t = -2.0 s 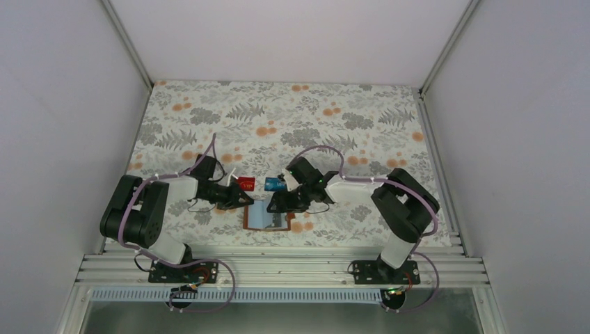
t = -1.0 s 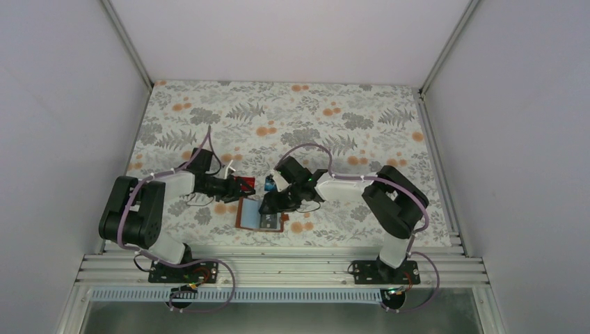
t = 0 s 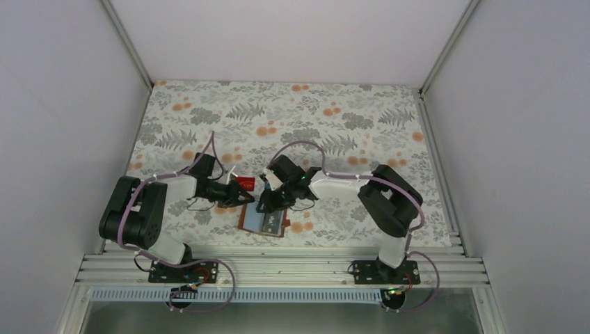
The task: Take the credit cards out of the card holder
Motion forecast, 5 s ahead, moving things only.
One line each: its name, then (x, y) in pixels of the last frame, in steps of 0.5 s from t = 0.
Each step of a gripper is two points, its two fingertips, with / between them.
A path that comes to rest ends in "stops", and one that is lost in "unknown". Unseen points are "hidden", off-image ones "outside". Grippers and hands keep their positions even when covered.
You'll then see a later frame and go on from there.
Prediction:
brown card holder with clear sleeves: (263, 219) (266, 176) (265, 149) (265, 149) (267, 144) (271, 138) (273, 140) (272, 144) stops
robot's left gripper: (254, 201)/(254, 200) (261, 149)/(261, 149) (254, 128)/(254, 128) (255, 128)/(255, 128) (251, 121)/(253, 126) (226, 82)/(237, 97) (274, 141)/(275, 148) (273, 142)/(273, 148) (273, 143)/(274, 151) (267, 131)/(267, 143) (266, 141)/(266, 150)
robot's right gripper: (258, 210)/(264, 209) (283, 176)/(296, 172) (291, 156)/(298, 141) (290, 153)/(292, 146) (291, 150)/(291, 149) (293, 139)/(294, 139) (290, 144)/(290, 143) (289, 148)/(289, 148) stops

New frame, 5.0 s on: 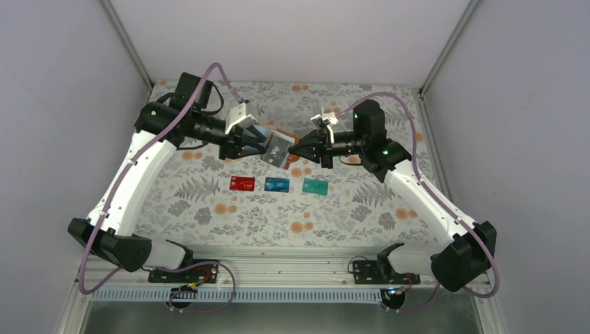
brown card holder with clear sleeves: (272, 147) (272, 147) (273, 146) (274, 146) (272, 166) (272, 166) (271, 152) (268, 152) (263, 149) (267, 160) (270, 164)
robot's left gripper: (265, 140)/(266, 150) (268, 145)/(269, 146) (271, 143)/(271, 146) (272, 142)/(272, 142) (272, 167)/(272, 167) (269, 165)/(270, 169) (241, 132)/(252, 157) (247, 137)/(253, 154) (247, 148)/(247, 148) (255, 156)/(255, 157) (257, 157)/(258, 158)
robot's right gripper: (289, 150)/(289, 149) (290, 150)/(290, 149) (290, 150)/(290, 149) (290, 149)/(290, 148) (292, 166)/(292, 165) (291, 165)/(291, 165) (294, 153)/(294, 152) (294, 155)/(294, 154) (296, 147)/(304, 133) (276, 152)/(281, 124) (264, 155)/(264, 152)

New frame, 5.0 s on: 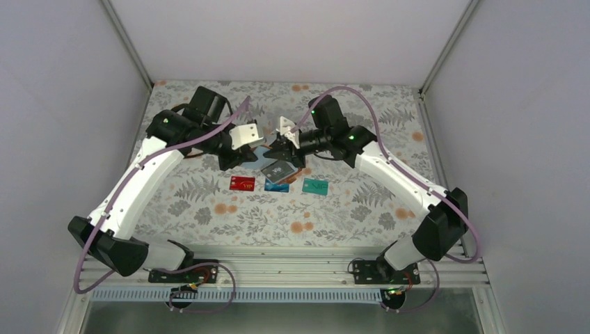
brown card holder with clear sleeves: (270, 164) (277, 151) (283, 138) (286, 131) (283, 130) (281, 133) (280, 142) (281, 150) (280, 151) stops
robot's left gripper: (257, 157)/(258, 158) (250, 103)/(259, 137) (262, 93)/(267, 125) (276, 123)/(276, 127) (269, 119)/(269, 120) (272, 129)/(272, 129) (272, 137)/(272, 137) (270, 145)/(270, 146) (273, 147)/(273, 148) (273, 150)/(273, 151) (274, 152)/(274, 152)
robot's right gripper: (264, 154)/(264, 153) (283, 121)/(284, 120) (297, 116)/(298, 115) (294, 121)/(294, 119) (298, 120)/(305, 102) (274, 153)/(277, 138) (274, 154)/(276, 140) (270, 166)/(270, 158) (270, 163)/(271, 158) (271, 163)/(271, 163) (271, 170)/(272, 163)

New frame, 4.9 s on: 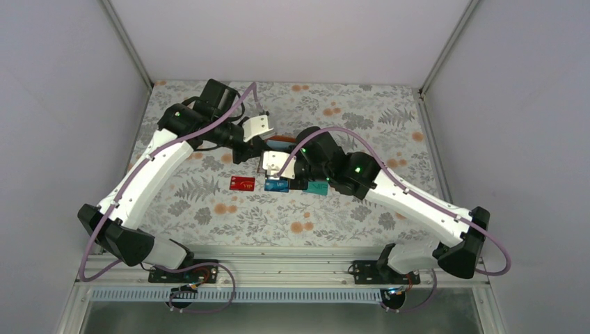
robot's right gripper: (271, 169)/(272, 164) (272, 166)/(272, 165) (281, 162)/(282, 157) (276, 169)/(277, 161) (273, 177)/(274, 168) (275, 183)/(276, 172) (272, 189)/(273, 173) (275, 187)/(278, 165) (275, 188)/(277, 168) (275, 183)/(279, 161) (271, 186)/(272, 169)

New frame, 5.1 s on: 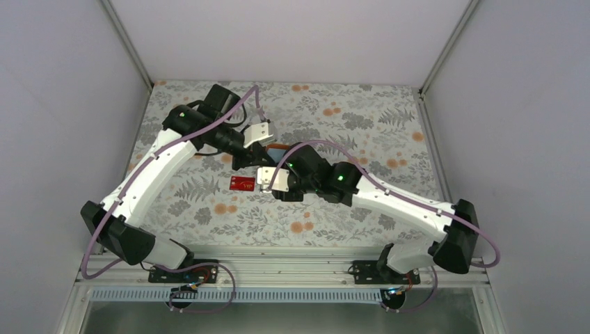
brown card holder with clear sleeves: (279, 165) (279, 165) (282, 167) (283, 170) (282, 175) (281, 177) (278, 180) (278, 180) (277, 181) (278, 183) (278, 186)
robot's left gripper: (274, 161)/(274, 162) (276, 162)/(276, 163) (278, 162)/(278, 163) (278, 167)/(278, 168) (279, 170)/(279, 171) (277, 174)/(277, 174) (275, 177)/(275, 178) stops
robot's right gripper: (270, 189)/(271, 173) (273, 178)/(273, 177) (276, 176)/(276, 175) (280, 174)/(280, 173) (281, 174)/(282, 173) (278, 178)/(279, 177) (277, 183)/(278, 179) stops

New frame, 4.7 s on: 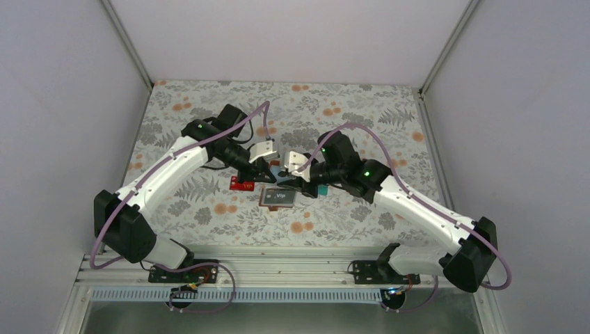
brown card holder with clear sleeves: (278, 185) (277, 187) (274, 187) (273, 186) (274, 186) (284, 168) (290, 139) (289, 114) (273, 120) (267, 130) (265, 137)
robot's left gripper: (276, 180)/(276, 180) (275, 181)/(275, 182) (271, 183)/(271, 184) (274, 179)/(274, 179) (275, 166)/(276, 180) (257, 136)/(260, 159) (249, 140)/(253, 164) (265, 123)/(266, 155) (270, 132)/(270, 135) (264, 146)/(264, 147) (261, 154)/(261, 155)
robot's right gripper: (279, 183)/(280, 175) (278, 193)/(278, 183) (276, 201)/(275, 191) (272, 206)/(272, 196) (272, 194)/(272, 193) (280, 178)/(280, 178) (292, 132)/(292, 132) (285, 114)/(285, 114) (264, 126)/(264, 125) (267, 146)/(267, 136) (281, 144)/(282, 130)

